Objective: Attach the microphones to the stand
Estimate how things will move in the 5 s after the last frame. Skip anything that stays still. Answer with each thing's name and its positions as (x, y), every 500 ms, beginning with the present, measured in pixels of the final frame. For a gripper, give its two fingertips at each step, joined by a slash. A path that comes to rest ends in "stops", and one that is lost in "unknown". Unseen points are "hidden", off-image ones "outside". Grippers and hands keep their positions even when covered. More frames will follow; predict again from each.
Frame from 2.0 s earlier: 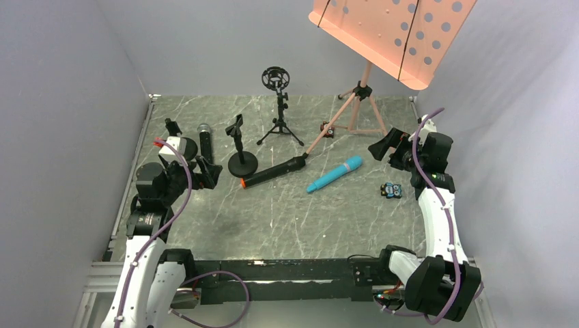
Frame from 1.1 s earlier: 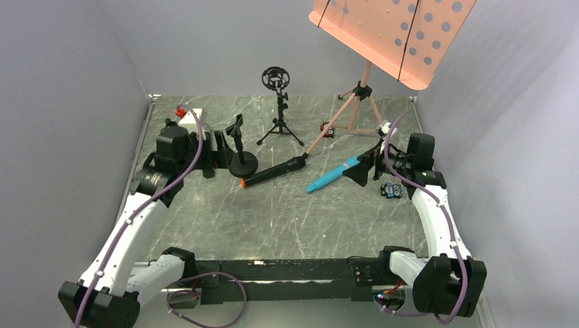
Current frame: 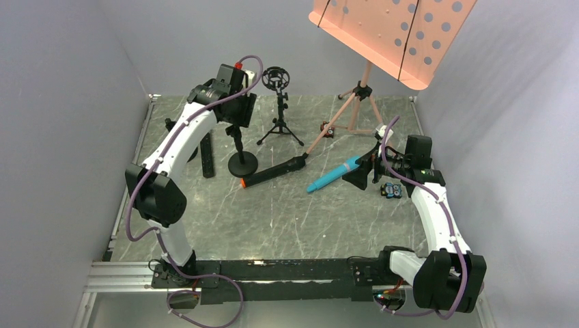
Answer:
black round-base microphone stand: (241, 150) (241, 150) (241, 150) (243, 149) (250, 149) (257, 148) stops
robot's left gripper: (232, 119)/(247, 123) (237, 117)/(245, 120) (240, 119)/(245, 121) (245, 120)/(248, 122) (248, 119)/(253, 122) (250, 113)/(262, 123) (237, 130)/(258, 147) (272, 170)/(290, 185) (308, 169)/(324, 185) (322, 173)/(335, 186) (317, 176)/(331, 191)
robot's right gripper: (343, 176)/(355, 161) (343, 176)/(355, 161) (343, 177)/(355, 162) (343, 177)/(355, 162) (342, 178)/(354, 163) (342, 178)/(354, 163) (342, 178)/(353, 163) (342, 178)/(353, 163) (346, 172)/(360, 161) (351, 168)/(366, 158) (351, 167)/(366, 158)

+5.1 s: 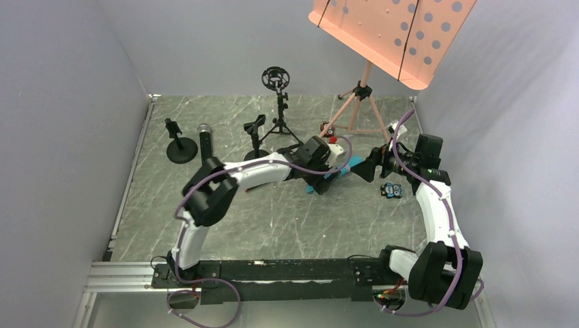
robot's left gripper: (313, 175)/(327, 190) (257, 177)/(278, 191) (205, 170)/(229, 167) (198, 158)/(221, 153) (210, 166)/(232, 163) (245, 175)/(264, 184) (301, 165)/(317, 179) (320, 173)/(334, 185) stops

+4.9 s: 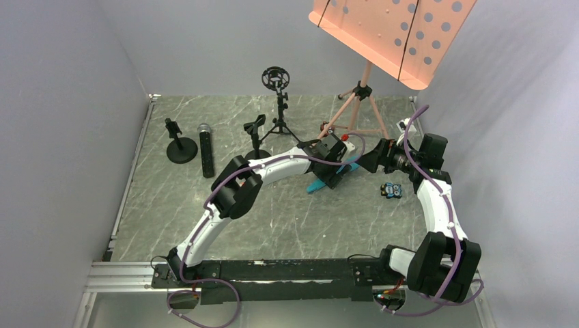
blue microphone: (336, 174) (336, 174) (336, 174) (336, 174) (336, 174) (336, 175) (332, 173) (324, 162) (327, 147) stops
robot's left gripper: (322, 174)/(335, 187) (322, 175)/(335, 188) (319, 165)/(334, 180) (321, 161)/(335, 174) (320, 179)/(329, 189) (321, 181)/(328, 188) (314, 187)/(319, 191) (313, 179)/(319, 183) (321, 163)/(327, 167) stops
robot's right gripper: (356, 159)/(371, 157) (356, 159)/(371, 157) (357, 158)/(372, 157) (357, 158)/(373, 157) (358, 158)/(373, 157) (359, 158)/(375, 157) (361, 160)/(377, 158) (344, 164)/(353, 159) (324, 146)/(328, 144) (315, 134)/(317, 134) (314, 137)/(316, 136)

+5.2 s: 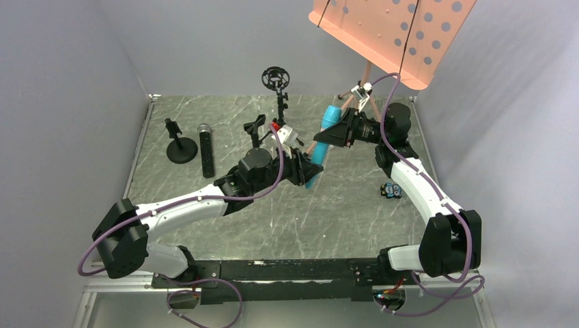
black round-base microphone stand: (257, 148) (257, 148) (257, 148) (257, 148) (257, 147) (257, 147) (250, 138) (253, 145) (267, 171) (281, 197) (281, 198)
blue microphone: (323, 146) (310, 131) (294, 112) (291, 121) (292, 126) (294, 129) (296, 132) (303, 137) (315, 143) (327, 148) (317, 150)
robot's left gripper: (317, 163)/(322, 167) (272, 152)/(289, 163) (225, 145)/(246, 156) (237, 137)/(254, 151) (243, 133)/(260, 144) (258, 133)/(262, 136) (253, 129)/(257, 132) (263, 132)/(266, 137) (289, 180)/(290, 184) (277, 174)/(287, 194) (259, 168)/(272, 193)
robot's right gripper: (314, 137)/(314, 136) (304, 124)/(306, 118) (281, 111)/(285, 103) (279, 118)/(283, 110) (281, 127)/(284, 121) (283, 129)/(286, 123) (284, 130)/(287, 124) (294, 137)/(297, 128) (323, 144)/(326, 134) (317, 151)/(319, 141) (307, 155)/(306, 144)

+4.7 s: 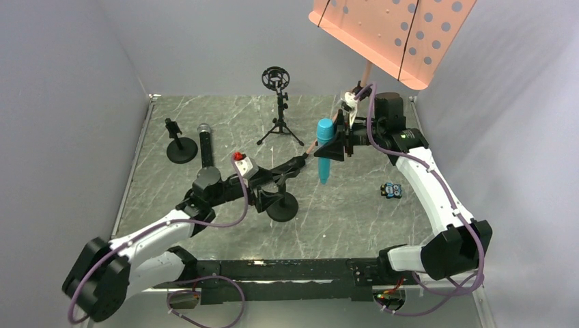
blue microphone: (325, 150) (314, 150) (312, 154) (310, 155) (305, 158) (293, 163) (294, 167) (299, 169) (296, 168) (294, 170) (299, 169)
robot's left gripper: (271, 173)/(282, 195) (263, 167)/(275, 193) (273, 165)/(283, 190) (278, 166)/(285, 186) (282, 174)/(284, 181) (281, 175)/(284, 183) (282, 176)/(284, 184) stops
robot's right gripper: (314, 153)/(315, 143) (304, 158)/(303, 146) (303, 162)/(301, 150) (302, 164)/(300, 152) (296, 168)/(293, 157) (285, 173)/(281, 161) (284, 179)/(281, 167) (289, 175)/(286, 165) (285, 175)/(281, 165) (279, 183)/(276, 172) (286, 176)/(283, 167)

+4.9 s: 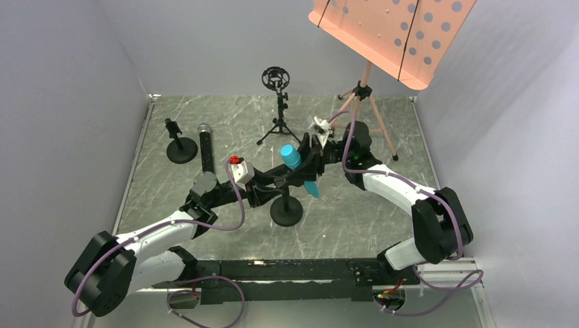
robot's left gripper: (281, 181)/(283, 189) (280, 179)/(283, 187) (280, 181)/(283, 188) (278, 180)/(281, 187) (276, 175)/(282, 188) (274, 173)/(283, 194) (273, 175)/(283, 198) (273, 173)/(283, 197) (279, 171)/(289, 195) (285, 173)/(298, 198) (287, 175)/(301, 197)
robot's right gripper: (285, 178)/(282, 168) (284, 176)/(281, 167) (279, 178)/(275, 169) (273, 175)/(269, 167) (274, 176)/(271, 167) (278, 178)/(275, 169) (283, 183)/(278, 170) (287, 176)/(282, 157) (297, 190)/(290, 169) (299, 188)/(292, 167) (299, 185)/(293, 166)

